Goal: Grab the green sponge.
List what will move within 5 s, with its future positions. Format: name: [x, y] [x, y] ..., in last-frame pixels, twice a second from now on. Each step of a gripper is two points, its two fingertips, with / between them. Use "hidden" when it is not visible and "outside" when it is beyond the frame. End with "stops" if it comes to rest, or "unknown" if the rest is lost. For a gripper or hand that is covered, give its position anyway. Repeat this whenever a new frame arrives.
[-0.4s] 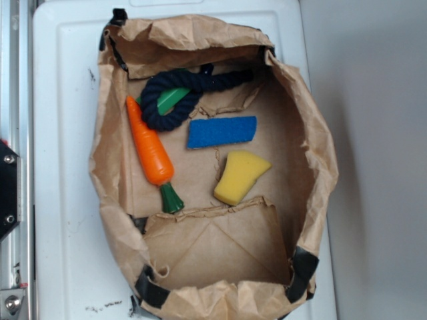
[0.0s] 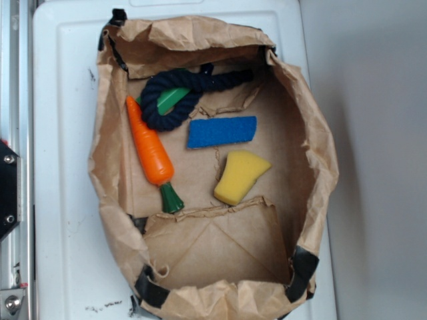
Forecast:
yellow and green sponge: [240, 176] [240, 176] [240, 176] [240, 176] [240, 176] [240, 176] [240, 176] [241, 176] [242, 176] [239, 178] [228, 189]
black robot gripper: outside outside outside [164, 137]/[169, 237] [211, 128]/[226, 217] [241, 132]/[269, 194] [231, 135]/[257, 191] [224, 146]/[251, 198] [235, 161]/[253, 197] [234, 169]/[248, 200] [214, 178]/[222, 214]

